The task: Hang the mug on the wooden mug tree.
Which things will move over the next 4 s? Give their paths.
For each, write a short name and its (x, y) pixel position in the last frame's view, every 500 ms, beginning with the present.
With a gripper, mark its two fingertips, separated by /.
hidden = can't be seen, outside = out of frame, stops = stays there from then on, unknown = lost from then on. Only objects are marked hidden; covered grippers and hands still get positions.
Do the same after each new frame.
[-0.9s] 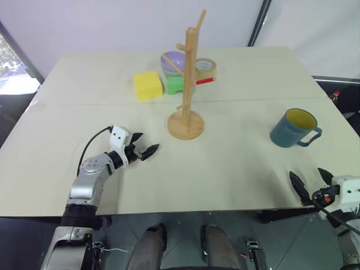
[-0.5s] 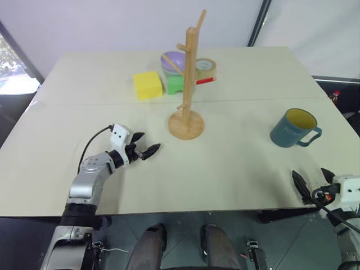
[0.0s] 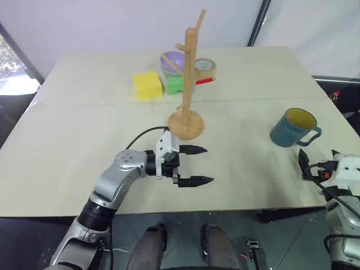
teal mug with yellow interior: (294, 128) (294, 128) (290, 125) (290, 128) (238, 118) (219, 102) (206, 97) (196, 102) (197, 104)
left gripper: (208, 151)/(214, 179) (214, 152)/(220, 182) (213, 148)/(220, 179) (209, 147)/(217, 176) (169, 119)/(182, 141) (153, 107)/(167, 129) (152, 108)/(167, 130) (151, 107)/(166, 129) (129, 110)/(148, 124)
right gripper: (300, 148)/(332, 150) (301, 143)/(325, 146) (296, 135)/(313, 135) (293, 136)/(300, 132) (249, 104)/(253, 99) (226, 88)/(228, 82) (212, 83)/(214, 77) (206, 88)/(209, 72) (240, 90)/(253, 78)

